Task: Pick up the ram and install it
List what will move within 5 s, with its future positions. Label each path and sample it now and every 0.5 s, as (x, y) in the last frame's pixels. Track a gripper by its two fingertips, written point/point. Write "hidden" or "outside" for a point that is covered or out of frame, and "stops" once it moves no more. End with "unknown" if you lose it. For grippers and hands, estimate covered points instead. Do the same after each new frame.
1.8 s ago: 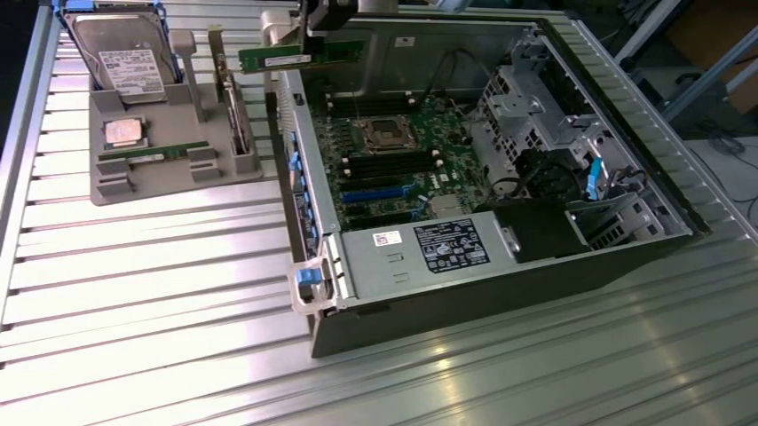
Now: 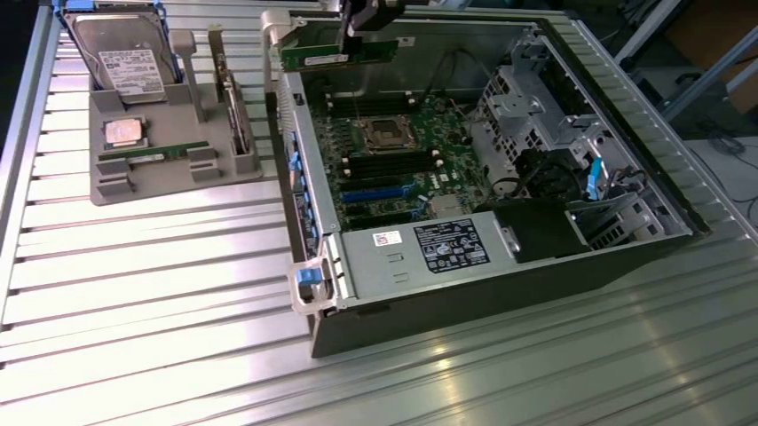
green RAM stick: (339, 54) (350, 54) (361, 54) (366, 54) (374, 54) (384, 54) (394, 54) (403, 54) (413, 54) (422, 54) (430, 54)
gripper: (322, 116)/(322, 117) (334, 117)/(335, 118) (344, 117)/(344, 118) (349, 117)/(350, 118) (358, 117)/(358, 119) (368, 118)/(368, 119) (379, 118)/(379, 119) (391, 119)/(391, 120) (399, 119)/(399, 120) (407, 119)/(408, 121) (415, 120)/(416, 121)

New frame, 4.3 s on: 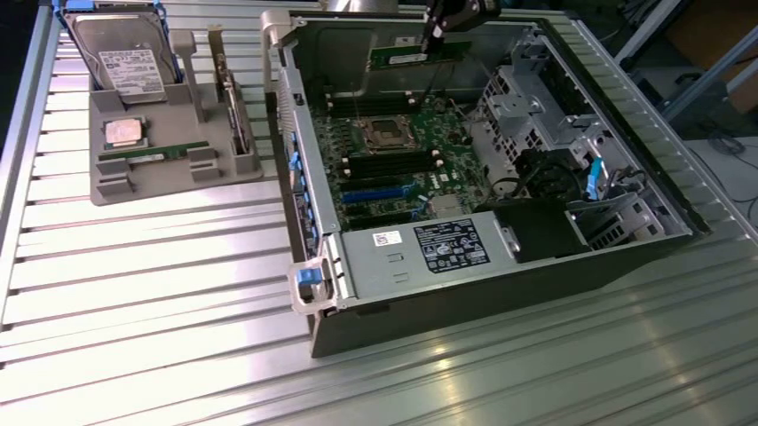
green RAM stick: (419, 54) (427, 54) (435, 54) (444, 54) (452, 54) (463, 54) (467, 54) (468, 54) (466, 55) (464, 57) (462, 60)
gripper: (405, 119)/(405, 121) (410, 120)/(411, 121) (421, 120)/(422, 121) (433, 121)/(433, 122) (442, 121)/(443, 122) (454, 121)/(454, 123) (461, 122)/(462, 123) (461, 122)/(462, 123) (460, 122)/(460, 123) (457, 124)/(458, 125) (454, 127)/(454, 128)

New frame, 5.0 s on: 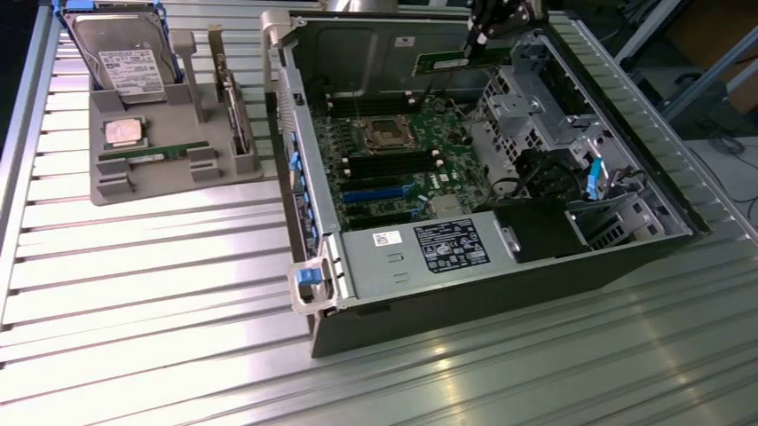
green RAM stick: (462, 60) (456, 66) (452, 70) (449, 73) (447, 77) (445, 79) (444, 81) (443, 84) (441, 87) (440, 89) (438, 92)
gripper: (454, 127)/(454, 128) (448, 132)/(449, 133) (444, 136)/(444, 138) (441, 140)/(441, 141) (440, 143)/(440, 145) (439, 146)/(439, 147) (438, 148)/(439, 149) (437, 151)/(438, 152) (437, 154)/(437, 155) stops

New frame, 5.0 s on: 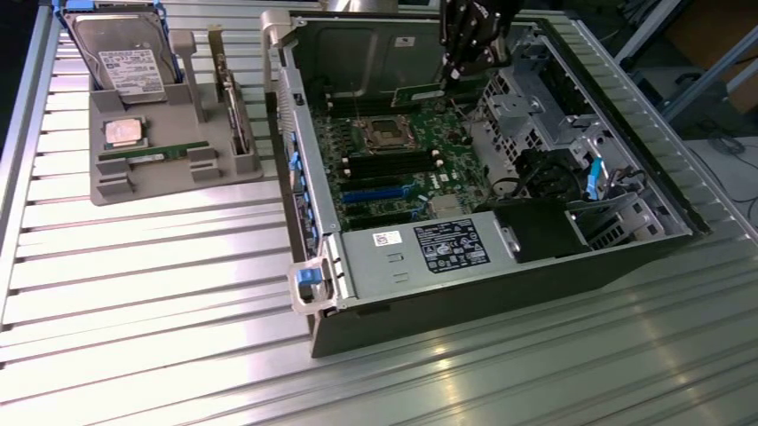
green RAM stick: (438, 92) (437, 95) (435, 98) (435, 101) (433, 105) (431, 108) (430, 111) (428, 114) (427, 116) stops
gripper: (435, 160)/(436, 161) (435, 162)/(435, 163) (434, 166)/(434, 167) (433, 168)/(434, 170) (433, 172)/(433, 174) (432, 176)/(432, 177) (431, 179)/(431, 180) (430, 183)/(430, 185) (429, 186)/(430, 187) stops

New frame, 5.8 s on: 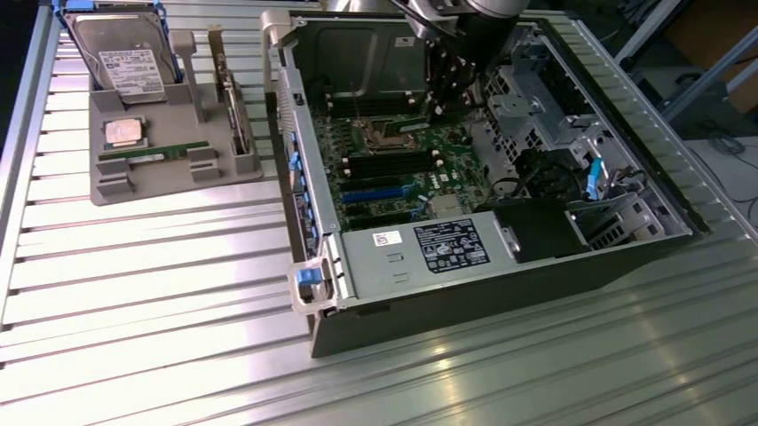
green RAM stick: (424, 124) (423, 127) (422, 129) (421, 131) (421, 133) (420, 135) (419, 137) (419, 139) (418, 140) stops
gripper: (428, 194)/(428, 195) (427, 196)/(427, 198) (426, 199)/(427, 200) (426, 201)/(426, 202) (425, 204)/(426, 205) (425, 206)/(425, 207) (424, 208)/(425, 209) (424, 209)/(424, 211) stops

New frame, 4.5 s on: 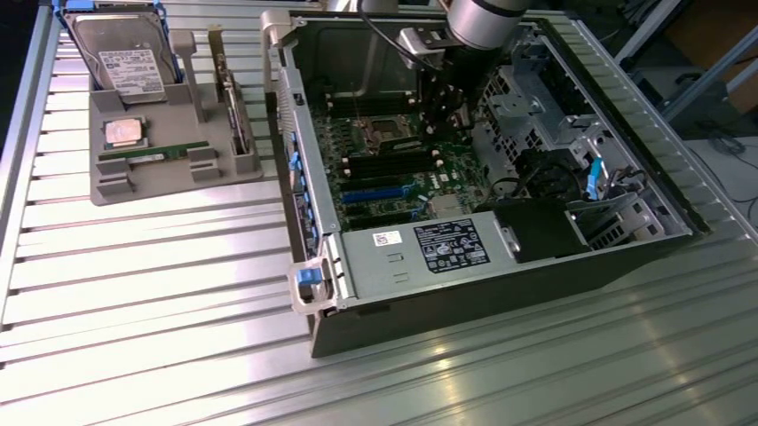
green RAM stick: (417, 142) (416, 144) (415, 146) (415, 147) (415, 148) (416, 143) (412, 141) (403, 141) (403, 143) (404, 144) (398, 147)
gripper: (423, 213)/(424, 214) (423, 214)/(423, 216) (423, 216)/(423, 217) (422, 218)/(423, 219) (422, 219)/(422, 220) (424, 211)/(424, 212) (421, 211)/(422, 212) (408, 210)/(408, 211) (407, 210)/(407, 211) (408, 215)/(408, 216) (402, 219)/(402, 220)

